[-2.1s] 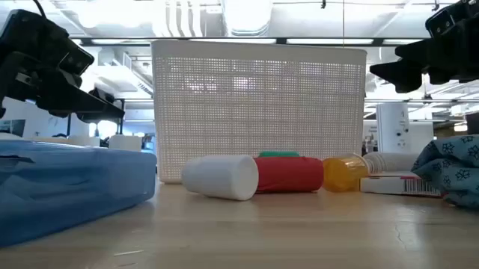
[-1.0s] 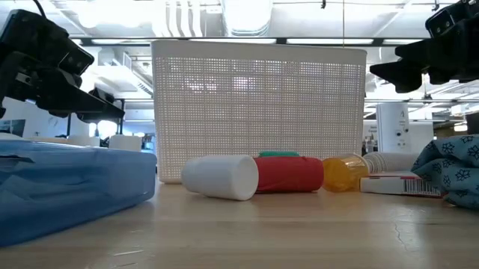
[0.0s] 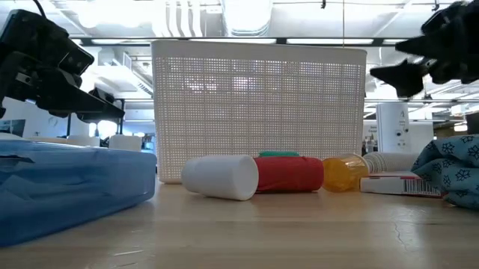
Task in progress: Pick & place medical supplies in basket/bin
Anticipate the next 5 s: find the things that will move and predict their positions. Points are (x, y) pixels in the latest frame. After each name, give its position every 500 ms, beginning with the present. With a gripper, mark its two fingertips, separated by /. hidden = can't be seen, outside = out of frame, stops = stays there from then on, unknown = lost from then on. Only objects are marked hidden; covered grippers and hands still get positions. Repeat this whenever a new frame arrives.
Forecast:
robot's right gripper: (393, 48)/(370, 73) (369, 50)/(368, 89) (378, 16)/(368, 55) outside/(377, 17) (383, 28)/(391, 52) (409, 65)/(405, 71) (430, 91)/(413, 93) (440, 140)/(414, 132) (415, 166)/(399, 151) (414, 182)/(405, 165) (423, 177)/(419, 172)

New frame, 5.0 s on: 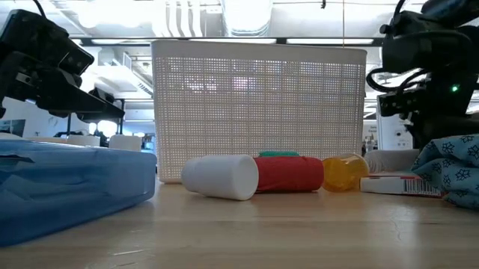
white rolled bandage: (404, 165) (433, 123) (369, 39) (286, 48) hidden hidden hidden hidden hidden hidden hidden
robot's left gripper: (118, 122)/(104, 118) (118, 122)/(104, 118) (118, 122)/(104, 118) (118, 122)/(104, 118) (118, 122)/(104, 118) (121, 123)/(109, 120) (137, 98)/(139, 78) (106, 98)/(110, 84) (87, 119)/(86, 109) (92, 97)/(89, 92) (86, 103)/(77, 98)
robot's right gripper: (423, 177)/(419, 172) (455, 129)/(448, 130) outside/(320, 1) (269, 54)/(276, 61) (256, 19)/(268, 35) outside/(299, 2) outside/(321, 15) (307, 8)/(320, 21) (310, 13)/(321, 23) (312, 21)/(318, 26) (316, 32)/(320, 35)

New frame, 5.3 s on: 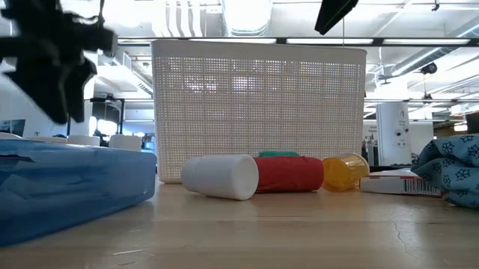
white pill bottle: (84, 159) (85, 158) (86, 157) (99, 141) (159, 64) (207, 3) hidden hidden hidden hidden hidden
white pill bottle: (126, 160) (126, 160) (126, 160) (128, 160) (141, 160) (152, 161) stops
robot's left gripper: (81, 118)/(66, 123) (97, 130)/(87, 137) (93, 145)/(86, 152) (103, 131)/(101, 132) outside (200, 19)/(211, 13) (142, 2)/outside (58, 60)/(59, 59) (43, 108)/(37, 108) (43, 112)/(30, 115) (49, 131)/(38, 137)
robot's right gripper: (316, 32)/(320, 35) (317, 32)/(320, 34) (317, 32)/(321, 35) (316, 32)/(320, 34) (322, 31)/(324, 33) (331, 19)/(336, 21) (337, 19)/(342, 21) (328, 28)/(333, 32) (332, 40)/(334, 42) (337, 48)/(335, 46) (317, 48)/(320, 46)

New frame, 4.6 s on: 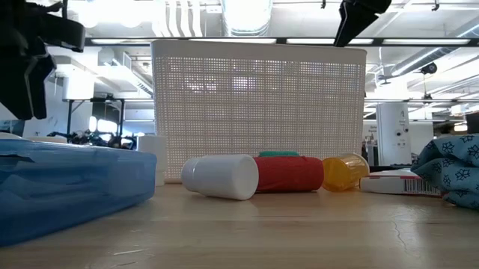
amber pill vial: (49, 161) (49, 161) (49, 161) (51, 161) (77, 109) (125, 78) (176, 55) (215, 45) hidden hidden hidden
white mesh basket: (259, 112) (259, 112) (259, 112) (259, 112) (259, 112) (259, 112) (259, 112) (259, 112) (259, 112) (253, 112) (243, 111)
robot's left gripper: (43, 114)/(29, 117) (49, 137)/(40, 144) (60, 145)/(57, 150) (61, 149)/(58, 153) (84, 119)/(88, 116) outside (203, 39)/(216, 36) (212, 32)/(225, 31) outside outside (90, 6)/outside
robot's right gripper: (336, 50)/(334, 47) (312, 48)/(316, 47) (308, 54)/(316, 54) (310, 60)/(318, 60) (306, 46)/(312, 43) (317, 17)/(324, 14) (354, 22)/(358, 24) (379, 25)/(376, 39) (396, 15)/(377, 40) (441, 62)/(388, 89) (459, 102)/(380, 112)

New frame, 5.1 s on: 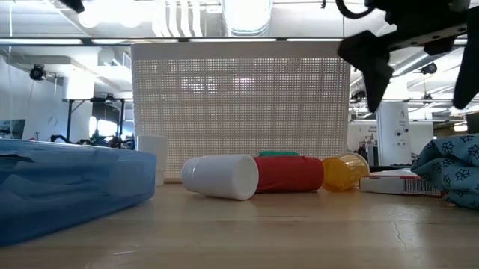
amber pill vial: (345, 173) (345, 173) (350, 173) (356, 168) hidden hidden hidden hidden hidden hidden hidden
red and white barcoded box: (404, 184) (404, 184) (410, 183) (419, 183) stops
robot's left gripper: (80, 9)/outside (20, 15)/outside (10, 13)/outside (7, 13)/outside (12, 12)/outside (31, 7)/outside outside/(7, 3) (16, 21)/outside (10, 81)/outside (2, 113)/outside outside
robot's right gripper: (448, 111)/(369, 114) (363, 164)/(320, 149) (360, 183)/(331, 170) (360, 185)/(336, 175) (298, 31)/(293, 43) (260, 6)/(267, 14) (250, 29)/(258, 48) (290, 7)/(287, 20) (318, 6)/(315, 21) outside/(318, 17) (330, 11)/(327, 29)

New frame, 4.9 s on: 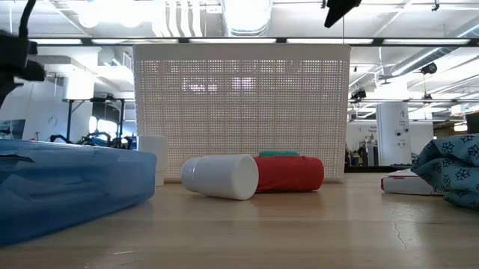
flat white and red carton: hidden hidden (24, 161) (28, 157) (32, 152) (33, 159) (28, 160) (23, 162) (21, 163) hidden hidden
robot's left gripper: outside outside (14, 160)/outside (23, 154)/(0, 163) (71, 21)/(65, 12) (63, 66)/(66, 64) (33, 118)/(53, 115) (6, 156)/(24, 160) outside/(9, 172) (84, 17)/outside (193, 12)/(209, 2)
robot's right gripper: (328, 9)/(326, 27) (323, 6)/(323, 25) (320, 5)/(321, 24) (320, 5)/(321, 24) (315, 4)/(317, 20) outside/(320, 14) outside/(323, 15) outside/(323, 15) outside/(321, 14) outside/(321, 14) outside/(314, 12)

